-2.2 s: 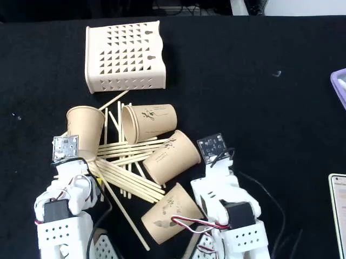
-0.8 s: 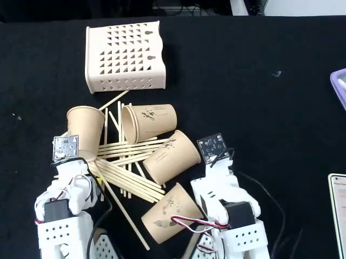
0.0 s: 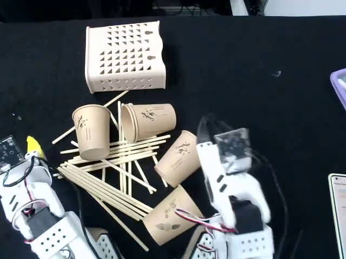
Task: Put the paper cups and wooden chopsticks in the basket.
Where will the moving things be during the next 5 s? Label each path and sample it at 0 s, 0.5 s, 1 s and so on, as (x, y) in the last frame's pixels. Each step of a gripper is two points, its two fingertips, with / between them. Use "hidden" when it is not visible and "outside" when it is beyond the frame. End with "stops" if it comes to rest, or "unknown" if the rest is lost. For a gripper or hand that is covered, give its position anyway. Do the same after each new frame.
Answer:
beige perforated basket: (125, 57) (125, 57) (125, 57) (125, 57) (125, 57) (126, 57) (126, 57) (94, 52) (55, 48) (48, 49) (54, 50)
left gripper: (29, 136)/(25, 147) (51, 124)/(45, 139) (29, 120)/(35, 139) (68, 74)/(82, 91) (84, 53)/(89, 76) (83, 66)/(86, 76) (90, 53)/(92, 67) (60, 67)/(62, 74) outside (11, 32)/(14, 54) (23, 36)/(25, 54)
right gripper: (204, 117)/(211, 114) (239, 117)/(261, 109) (218, 73)/(239, 67) (212, 103)/(234, 98) (207, 123)/(225, 120) (202, 124)/(221, 121) (202, 126)/(221, 123) stops

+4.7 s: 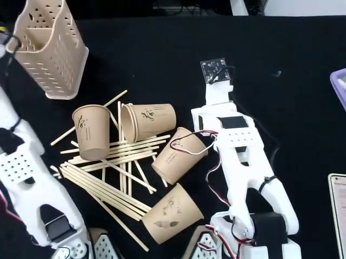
beige perforated basket: (51, 50) (57, 50) (62, 51) (108, 61) (103, 58) (109, 64) (117, 72) (125, 80) (121, 73) (117, 65) (115, 63)
wooden chopstick: (89, 118) (89, 118) (89, 118) (89, 118) (89, 118) (89, 116) (88, 113) (88, 111) stops
left gripper: (11, 32)/(14, 54) (31, 39)/(33, 54) (43, 58)/(43, 67) (85, 54)/(81, 66) (76, 56)/(73, 66) (81, 63)/(77, 71) (88, 71)/(84, 78) (96, 79)/(91, 84) (90, 65)/(87, 73) (85, 51)/(84, 63) (78, 50)/(78, 63)
right gripper: (202, 127)/(221, 124) (202, 127)/(221, 124) (202, 127)/(221, 124) (202, 127)/(221, 124) (202, 127)/(221, 124) (202, 127)/(221, 124) (202, 127)/(221, 124) (202, 127)/(221, 124) (200, 127)/(219, 124) (199, 127)/(217, 123) (175, 132)/(193, 124)

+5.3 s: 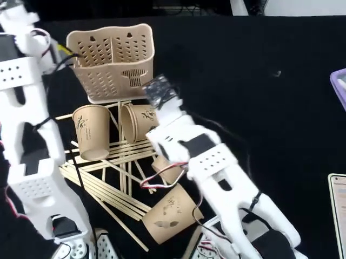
nested pair of paper cups: (148, 121) (148, 121) (152, 118) (159, 108) (141, 50) (133, 39) (133, 48) stops
paper cup with calligraphy: (179, 155) (179, 155) (179, 155) (179, 155) (179, 155) (179, 155) (179, 155) (179, 155) (179, 155) (175, 158) (170, 164)
left gripper: (74, 54)/(75, 67) (51, 83)/(52, 91) (47, 106)/(50, 112) (52, 117)/(59, 126) (65, 118)/(71, 132) (70, 118)/(76, 135) stops
right gripper: (152, 136)/(170, 125) (124, 126)/(142, 117) (137, 120)/(143, 117) (173, 105)/(178, 103) (160, 36)/(166, 35) (149, 24)/(155, 22) (161, 39)/(175, 34) (175, 72)/(193, 63) (180, 121)/(197, 109) (184, 155)/(200, 141) (185, 159)/(200, 145)

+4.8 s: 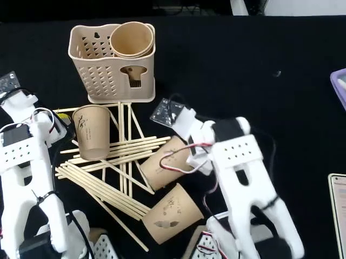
paper cup with calligraphy: (169, 163) (171, 167) (172, 167) (174, 167) (176, 169) (176, 169) (176, 170) (175, 172) (178, 170) (191, 161) (185, 132)
paper cup with leaf print: (172, 214) (172, 214) (172, 214) (173, 216) (175, 219) (175, 219) (176, 220) (178, 224) stops
wooden chopstick: (146, 145) (146, 145) (146, 145) (147, 145) (144, 145) (144, 145) (144, 145) (144, 144) (146, 141) (150, 139) (150, 139)
right gripper: (185, 160)/(199, 146) (186, 158)/(201, 144) (164, 163)/(182, 147) (173, 166)/(189, 150) (184, 163)/(199, 148) (188, 163)/(203, 149) (178, 170)/(192, 156) (179, 169)/(189, 158) (182, 160)/(188, 155) (189, 153)/(194, 149) (179, 125)/(184, 121)

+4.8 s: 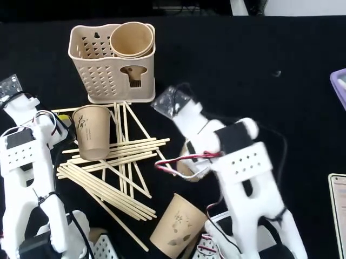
paper cup with calligraphy: (196, 156) (168, 95) (139, 34) (131, 31) (131, 39) (131, 43) stops
paper cup with leaf print: (178, 226) (178, 226) (178, 226) (178, 226) (178, 226) (178, 226) (178, 226) (179, 226) (182, 216) (191, 190) (200, 164)
right gripper: (193, 149)/(198, 145) (158, 90)/(163, 85) (123, 32)/(129, 26) (123, 33)/(133, 24) (153, 29)/(167, 18) (172, 110)/(187, 98) (175, 180)/(188, 166) (178, 200)/(189, 187) (184, 203)/(194, 191) (195, 183)/(204, 172) (205, 163)/(213, 153)

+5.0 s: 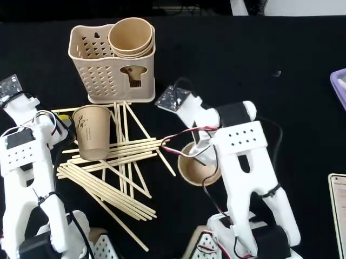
paper cup with leaf print: (200, 164) (205, 162) (203, 164) (191, 134) (157, 46) (131, 25) (135, 25) (131, 28) (131, 35) (130, 39) (130, 39)
paper cup with calligraphy: (92, 132) (92, 132) (92, 132) (92, 132) (92, 132) (92, 132) (92, 132) (92, 132) (92, 132) (94, 136) (96, 147)
left gripper: (71, 119)/(77, 136) (71, 119)/(77, 136) (71, 119)/(77, 136) (71, 119)/(77, 136) (71, 119)/(77, 136) (71, 119)/(77, 136) (71, 119)/(77, 136) (71, 119)/(77, 136) (70, 116)/(76, 135) (76, 111)/(81, 133) (89, 113)/(90, 133)
right gripper: (205, 163)/(213, 153) (203, 163)/(212, 153) (196, 162)/(203, 155) (187, 127)/(192, 122) (151, 43)/(158, 37) (129, 26)/(135, 19) (134, 33)/(141, 26) (129, 31)/(137, 22) (144, 47)/(156, 34) (178, 89)/(192, 75) (214, 146)/(229, 134)

